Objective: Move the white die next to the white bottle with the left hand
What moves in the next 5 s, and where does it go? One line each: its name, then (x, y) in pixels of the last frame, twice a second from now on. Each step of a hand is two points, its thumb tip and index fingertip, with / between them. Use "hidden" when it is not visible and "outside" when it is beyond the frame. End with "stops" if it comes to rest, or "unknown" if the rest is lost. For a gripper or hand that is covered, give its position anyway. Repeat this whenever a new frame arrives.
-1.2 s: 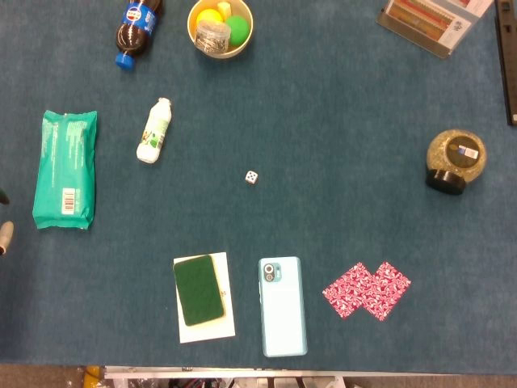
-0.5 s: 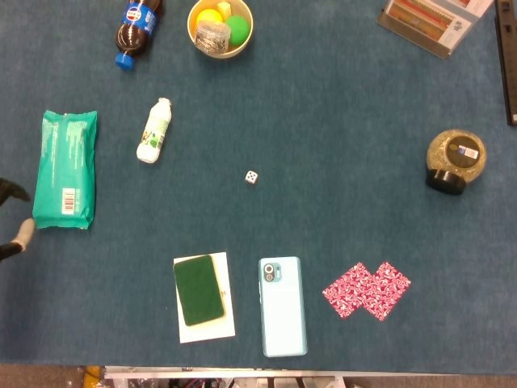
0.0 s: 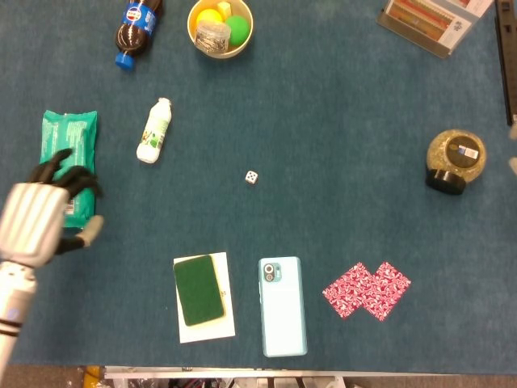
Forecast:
left hand: (99, 217)/(100, 196) (166, 221)/(172, 200) (195, 218)/(202, 198) (213, 210)/(221, 191) (230, 201)/(238, 182) (244, 195)/(255, 176) (258, 189)/(271, 170) (253, 183)/(267, 164) (250, 183)/(263, 164) (245, 186)/(256, 171) (247, 188)/(255, 175)
right hand: (510, 160)/(512, 137) (483, 139)/(481, 116) (479, 127)/(477, 104) (486, 124)/(485, 100) (493, 124)/(491, 101) (498, 125)/(497, 101) (504, 125)/(504, 101) (505, 127)/(506, 103) (510, 128)/(510, 103) stops

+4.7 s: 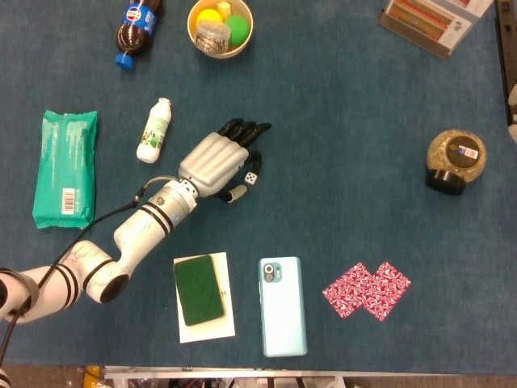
white die: (250, 179) (250, 180) (249, 180) (251, 181) (227, 170) (200, 173) (202, 160) (196, 131) (181, 117) stops
left hand: (246, 188)/(255, 172) (248, 188)/(255, 176) (249, 188)/(254, 176) (252, 189)/(256, 177) (229, 179)/(232, 165) (202, 183)/(203, 167) (185, 169)/(191, 134) (166, 162)/(174, 117) (139, 171)/(144, 137) (34, 183)/(39, 151) outside

